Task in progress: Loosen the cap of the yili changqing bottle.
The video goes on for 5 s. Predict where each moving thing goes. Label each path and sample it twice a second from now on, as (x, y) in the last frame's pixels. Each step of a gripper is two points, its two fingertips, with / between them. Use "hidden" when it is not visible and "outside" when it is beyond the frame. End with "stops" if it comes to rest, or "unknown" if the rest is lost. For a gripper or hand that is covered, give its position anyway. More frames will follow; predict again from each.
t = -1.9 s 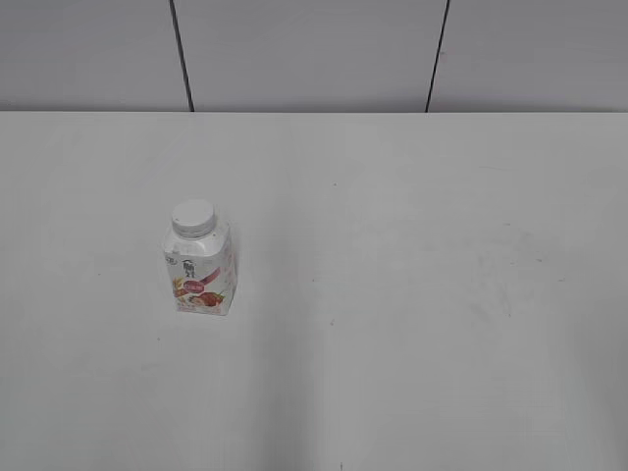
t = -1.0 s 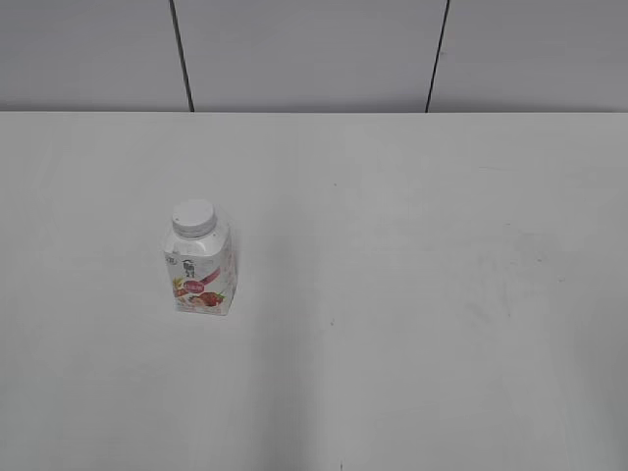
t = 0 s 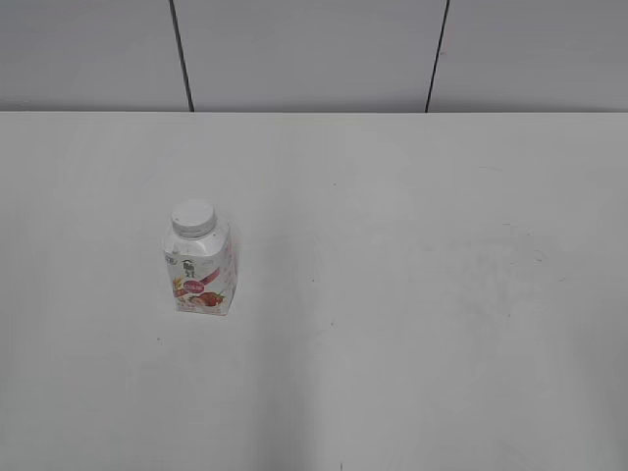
white yogurt bottle: (200, 265) (200, 265) (200, 265) (200, 265) (200, 265) (200, 265) (200, 265) (200, 264) (200, 263) (205, 263) (254, 259)
white bottle cap: (193, 216) (193, 216) (193, 216) (193, 216) (193, 216) (193, 216) (193, 216) (193, 215) (193, 214) (199, 213) (248, 208)
robot's left gripper: outside outside outside (30, 163)/(69, 184) (82, 213)/(96, 242) (114, 231)/(116, 277) (168, 235)/(164, 282) (201, 249)/(195, 292) (213, 258)/(206, 297) (212, 264)/(207, 292) (268, 266)/(264, 296)

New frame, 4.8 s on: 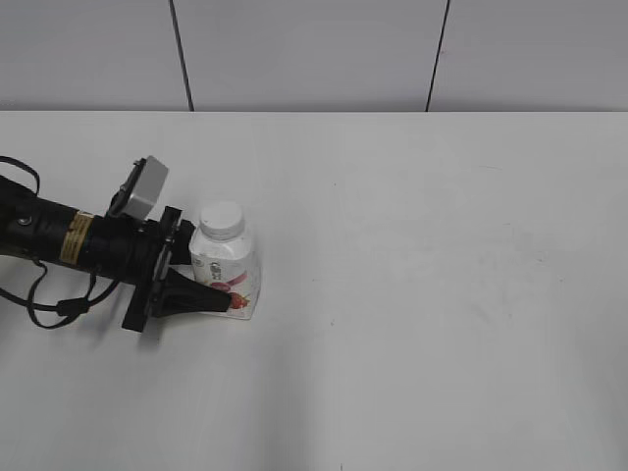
white yogurt bottle: (227, 268) (308, 242) (313, 263) stops
white bottle cap: (222, 219) (302, 188) (311, 213) stops
robot's left gripper: (242, 271)/(236, 300) (319, 246)/(321, 274) (319, 266)/(322, 294) (319, 271)/(322, 299) (319, 271)/(322, 299) (319, 271)/(322, 299) (319, 271)/(323, 299) (319, 271)/(323, 299) (320, 270)/(323, 298) stops
robot's right gripper: outside outside outside outside outside outside outside outside (587, 124)/outside (410, 127)/(464, 141) (317, 176)/(369, 185)

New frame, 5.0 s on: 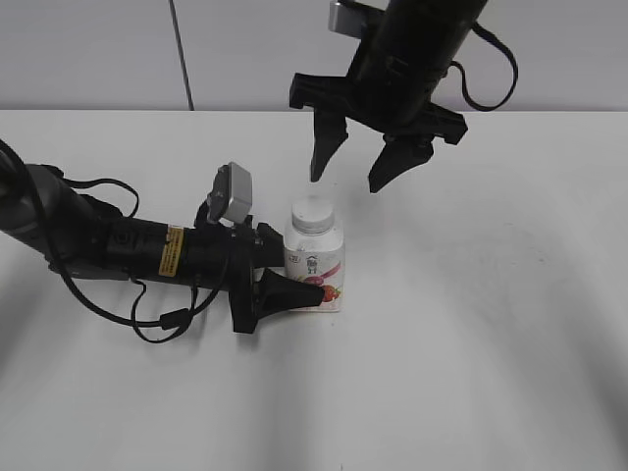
robot's right gripper: (313, 178)/(365, 187) (289, 191)/(341, 197) (300, 200)/(353, 202) (287, 199)/(340, 204) (285, 220)/(334, 225) (293, 224)/(334, 226) (294, 223)/(333, 220) (301, 229)/(326, 211) (309, 233)/(318, 207) (316, 233)/(312, 205) (317, 232)/(310, 204)

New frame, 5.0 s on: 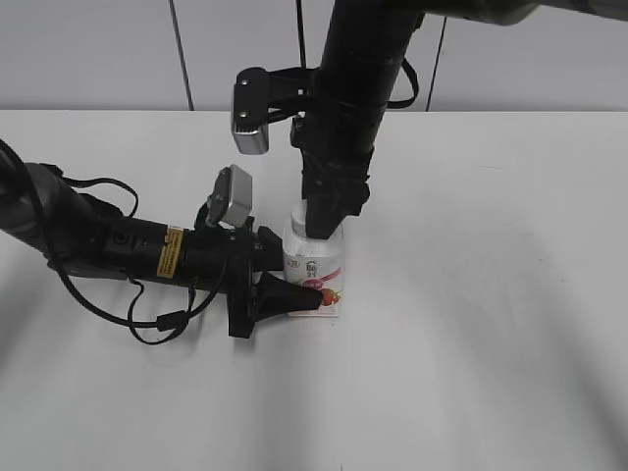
robot's right gripper: (317, 232)/(310, 203) (306, 234)/(298, 192) (298, 206)/(323, 172) (286, 189)/(343, 186) (286, 196)/(346, 199) (282, 225)/(341, 229) (290, 227)/(331, 229) (295, 235)/(326, 222) (306, 242)/(312, 216) stops

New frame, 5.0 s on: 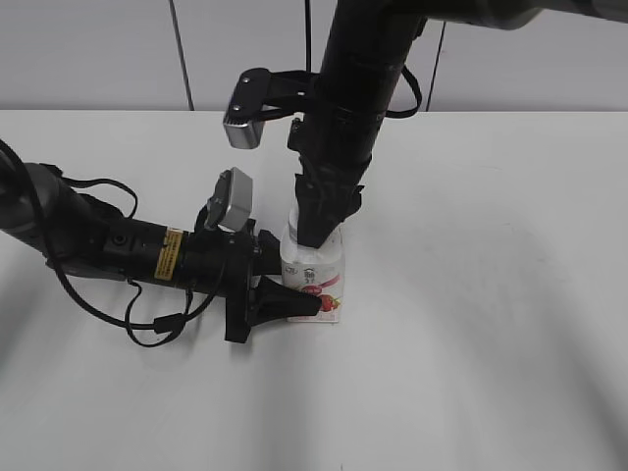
robot's right gripper: (310, 243)/(308, 214) (309, 246)/(307, 212) (307, 247)/(308, 207) (300, 218)/(310, 179) (282, 172)/(332, 157) (292, 203)/(351, 202) (282, 214)/(343, 218) (280, 230)/(340, 234) (288, 233)/(331, 236) (291, 236)/(330, 233) (299, 244)/(322, 225)

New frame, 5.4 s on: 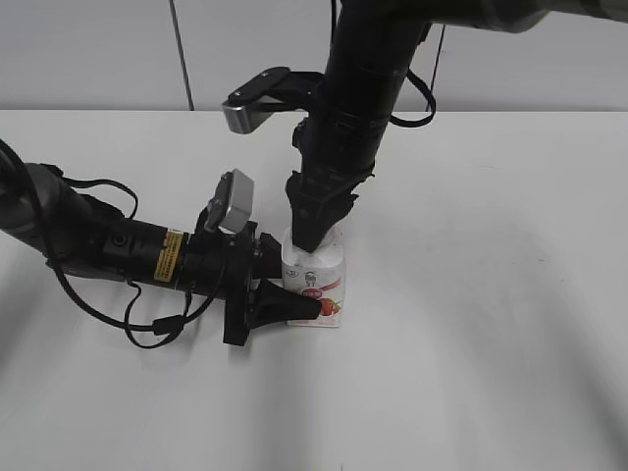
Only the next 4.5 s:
white bottle cap: (313, 225) (313, 225) (310, 217) (317, 193) (345, 170) (442, 186) (540, 251) (531, 274) (525, 291) (522, 294)
robot's right gripper: (306, 247)/(317, 222) (307, 247)/(316, 221) (307, 244)/(314, 217) (299, 210)/(305, 183) (331, 183)/(349, 159) (428, 204)/(453, 192) (516, 267)/(548, 262) (510, 287)/(542, 282) (505, 298)/(536, 294) (504, 297)/(536, 294)

